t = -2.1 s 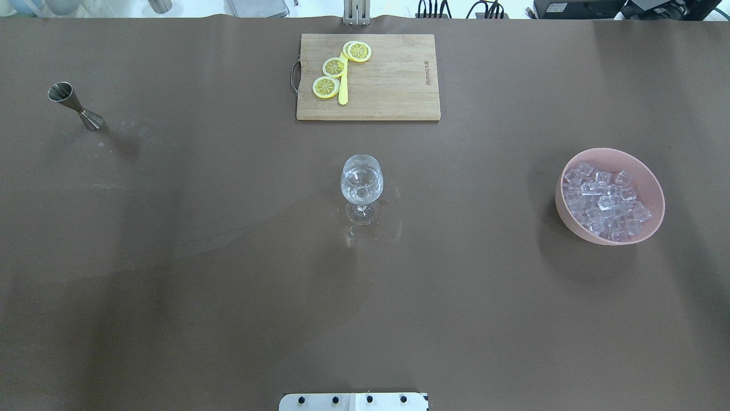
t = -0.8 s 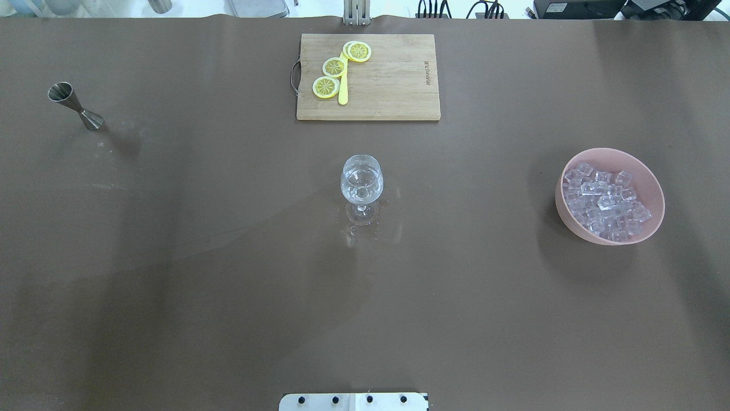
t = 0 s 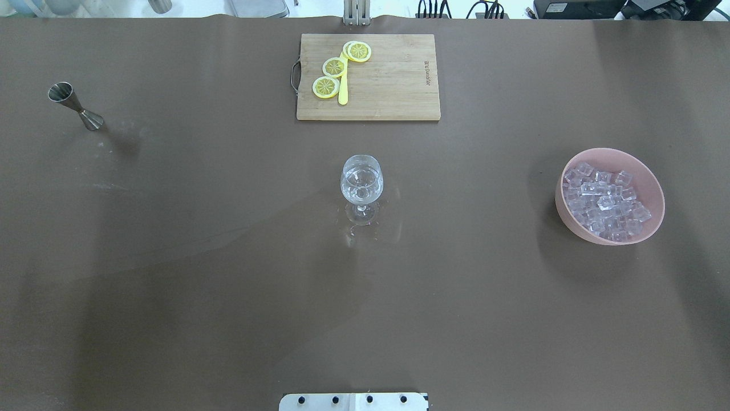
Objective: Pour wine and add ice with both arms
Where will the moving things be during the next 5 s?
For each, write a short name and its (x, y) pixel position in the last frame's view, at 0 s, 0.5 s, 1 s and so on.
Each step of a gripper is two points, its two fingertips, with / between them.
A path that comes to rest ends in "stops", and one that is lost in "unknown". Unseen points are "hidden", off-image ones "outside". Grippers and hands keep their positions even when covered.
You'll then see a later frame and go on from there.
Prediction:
robot's left gripper: outside outside outside outside/(10, 115) (1, 110)/(38, 119) (18, 111)/(56, 120) (48, 112)/(86, 122) (58, 111)/(96, 118) (55, 109)/(92, 111) (55, 102)/(93, 103) (53, 102)/(91, 103)

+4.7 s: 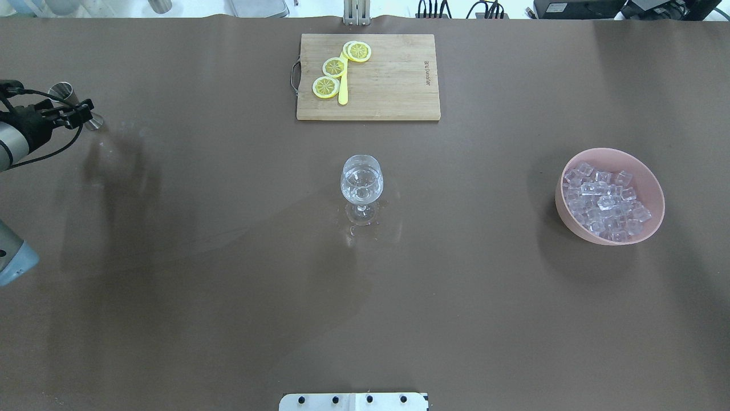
steel jigger: (75, 105) (75, 105) (75, 105) (74, 104) (77, 93) (96, 80) (122, 68) (164, 57) (196, 55) (232, 68) (271, 88)
robot's left gripper: (54, 103)/(92, 104) (55, 100)/(92, 100) (63, 96)/(95, 96) (70, 98)/(85, 98) (76, 91)/(89, 91) (100, 77)/(113, 79) (125, 64)/(136, 67) (172, 56)/(182, 61) (210, 56)/(219, 62) (234, 67)/(242, 73) (270, 79)/(278, 88)

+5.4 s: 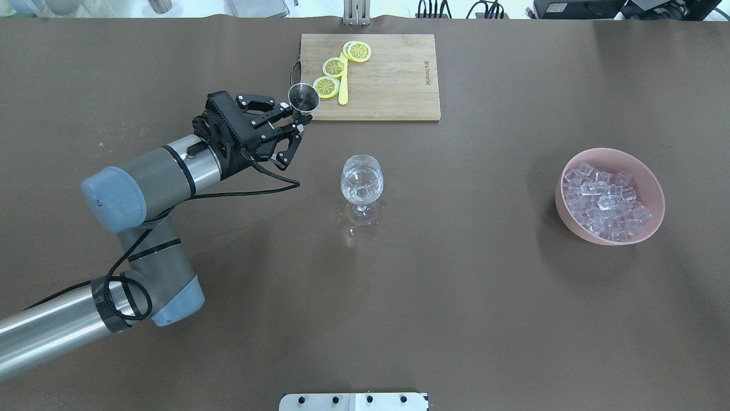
steel jigger: (302, 103) (325, 106) (335, 119) (341, 130) (343, 134) (342, 132) (341, 129) (340, 126) (339, 120) (337, 113) (333, 103)
robot's left gripper: (304, 107)/(311, 117) (327, 102)/(333, 114) (330, 110)/(334, 122) (340, 125)/(343, 137) (342, 125)/(343, 137) (342, 122)/(341, 133) (339, 118)/(338, 128) (340, 113)/(338, 123) (340, 107)/(337, 117) (343, 100)/(338, 109) (340, 94)/(337, 104)

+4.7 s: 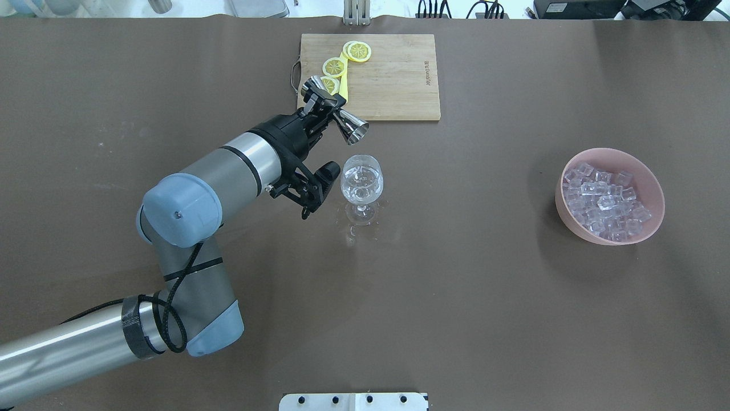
steel jigger: (336, 111) (330, 97) (274, 79) (165, 49) (140, 54) (118, 60) (101, 66) (104, 72) (107, 78) stops
robot's left gripper: (342, 99)/(338, 109) (332, 85)/(330, 96) (264, 71)/(269, 83) (162, 52)/(172, 61) (131, 51)/(142, 55) (115, 60)/(126, 61) (104, 71)/(113, 71) (103, 76)/(113, 76) (102, 76)/(116, 75) (100, 75)/(119, 74) (88, 76)/(124, 76)
robot's right gripper: outside outside outside outside outside (725, 105)/outside (706, 108)/outside stops

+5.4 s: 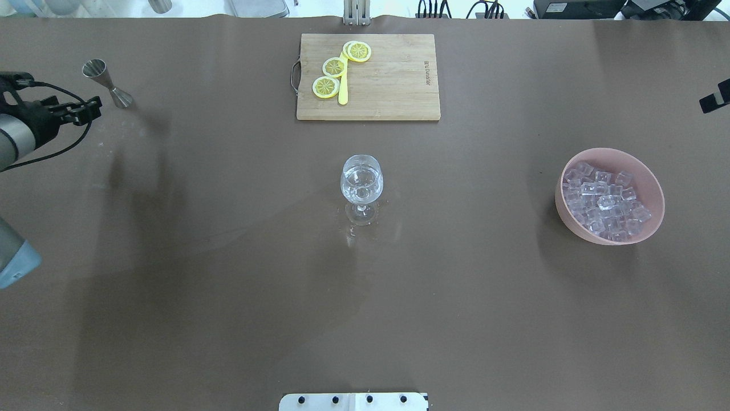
clear ice cube: (606, 203) (606, 203) (606, 203) (606, 203) (606, 203) (603, 200) (571, 185) (471, 175) (391, 169) (374, 175) (362, 181)
robot's left gripper: (60, 98)/(101, 99) (4, 95)/(43, 97) outside/(0, 92) outside outside outside outside outside outside stops
robot's right gripper: (702, 110)/outside (666, 133)/(715, 128) (628, 171)/(677, 167) (595, 195)/(639, 190) (591, 204)/(620, 200) (597, 207)/(609, 205) (564, 178)/(576, 177) (456, 158)/(470, 160) (374, 169)/(388, 172) (351, 163)/(365, 166) (342, 154)/(380, 163)

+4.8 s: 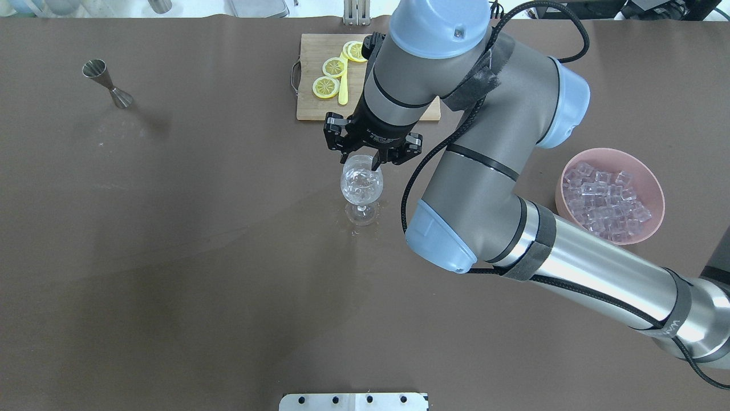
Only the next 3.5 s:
robot's right gripper: (345, 159)/(372, 166) (376, 138)/(427, 149) (524, 119)/(571, 120) (664, 113)/(709, 103) outside outside outside outside

